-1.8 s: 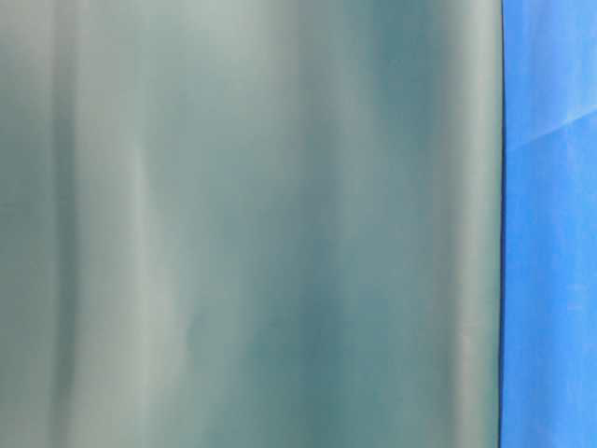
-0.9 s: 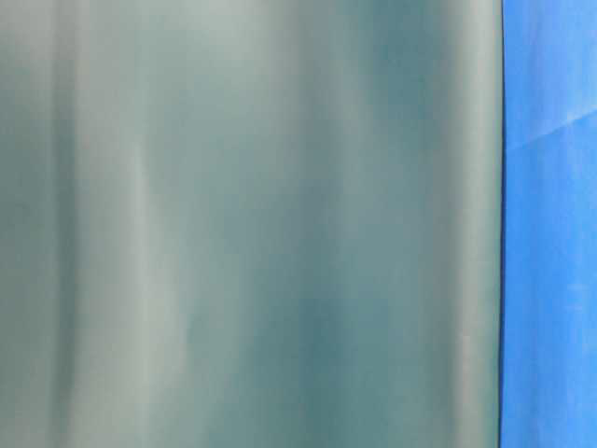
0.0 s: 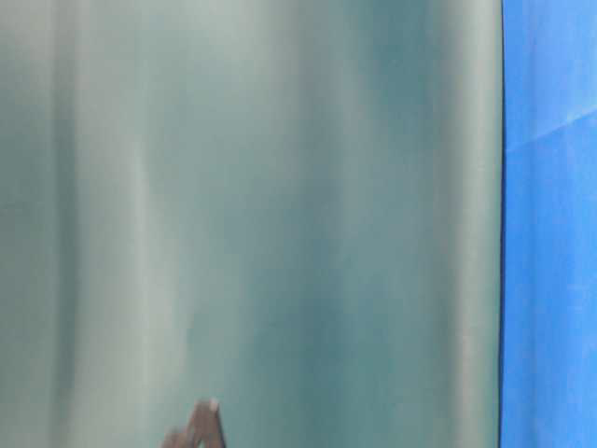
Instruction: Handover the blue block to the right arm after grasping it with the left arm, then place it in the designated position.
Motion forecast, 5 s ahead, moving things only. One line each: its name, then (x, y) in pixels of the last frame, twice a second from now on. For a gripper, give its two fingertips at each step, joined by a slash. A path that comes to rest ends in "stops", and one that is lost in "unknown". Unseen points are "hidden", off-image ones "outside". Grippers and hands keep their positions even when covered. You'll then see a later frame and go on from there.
left gripper: (201, 405)/(214, 402) (227, 255)/(243, 264) (268, 171)/(282, 187) (333, 201)/(337, 213) (374, 236)/(369, 240) (374, 236)/(369, 240) (375, 237)/(371, 241) (409, 240)/(401, 244) (570, 246)/(534, 252) outside outside

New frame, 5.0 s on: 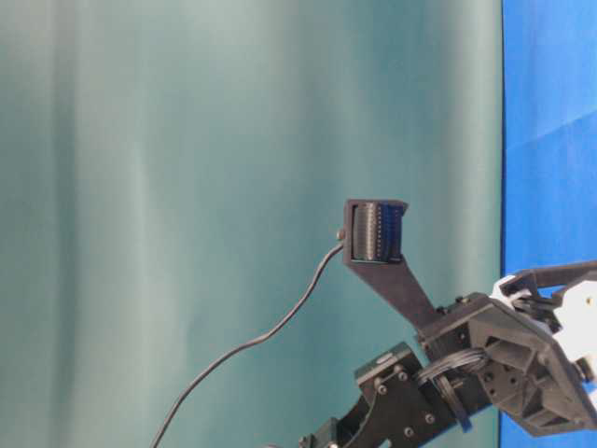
blue block: hidden hidden hidden hidden hidden (279, 243) (279, 243) (279, 243) (239, 254) (196, 276) (160, 319)
left gripper: outside outside outside outside outside (308, 245)/(304, 248) (308, 245)/(304, 248) (308, 245)/(304, 248) (262, 250)/(266, 256) (213, 265)/(224, 273) (171, 308)/(191, 308)

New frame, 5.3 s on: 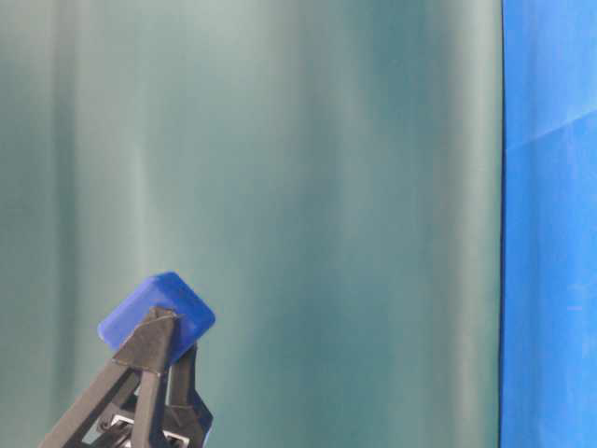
right gripper: outside outside outside outside (111, 4)/(208, 0) (104, 13)/(202, 4) (93, 49)/(193, 22) (104, 206)/(203, 180) (116, 323)/(217, 300) (111, 358)/(213, 340) (114, 358)/(214, 341)

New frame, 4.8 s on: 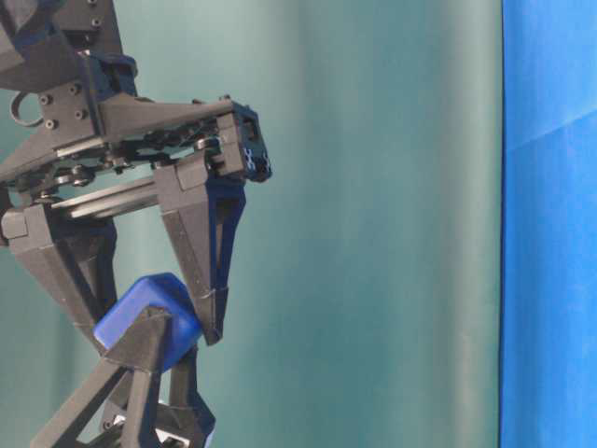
blue block: (150, 323) (151, 323) (154, 322) (150, 270) (135, 144) (121, 85) (108, 69) (95, 53) (102, 51) (108, 50) (111, 49)
left gripper: (159, 310)/(187, 313) (160, 310)/(187, 313) (156, 311)/(188, 312) (145, 324)/(185, 316) (135, 348)/(177, 332) (132, 358)/(175, 338) (135, 359)/(177, 339) stops
right gripper: (114, 358)/(214, 341) (115, 358)/(215, 341) (117, 356)/(218, 338) (115, 305)/(215, 283) (108, 189)/(200, 158) (103, 129)/(173, 99) (101, 105)/(138, 82) (99, 81)/(105, 65) (105, 80)/(111, 64) (112, 79)/(117, 62) (114, 78)/(120, 62)

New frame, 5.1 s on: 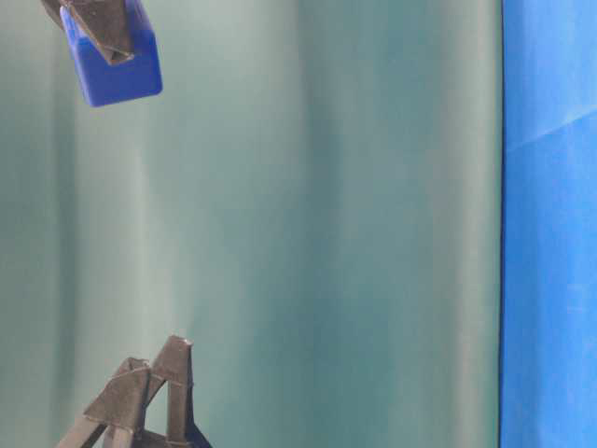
blue block: (111, 49) (209, 26) (224, 20) (240, 13) (276, 41) (388, 123) (549, 232) hidden hidden hidden hidden
right gripper: (115, 78)/(120, 62) (210, 53)/(232, 30) (225, 47)/(248, 22) (239, 40)/(264, 14) (273, 67)/(307, 38) (377, 146)/(426, 126) (532, 248)/(572, 243) (590, 285)/(595, 281) (595, 290)/(595, 285) (595, 284)/(595, 278) (546, 260)/(548, 253)

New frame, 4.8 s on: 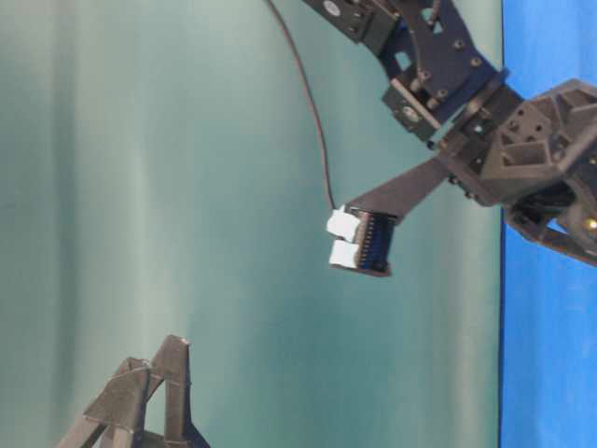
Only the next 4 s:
right gripper: (595, 273)/(595, 266) (477, 241)/(481, 236) (335, 172)/(339, 164) (262, 121)/(258, 104) (222, 115)/(208, 88) (201, 116)/(184, 85) stops

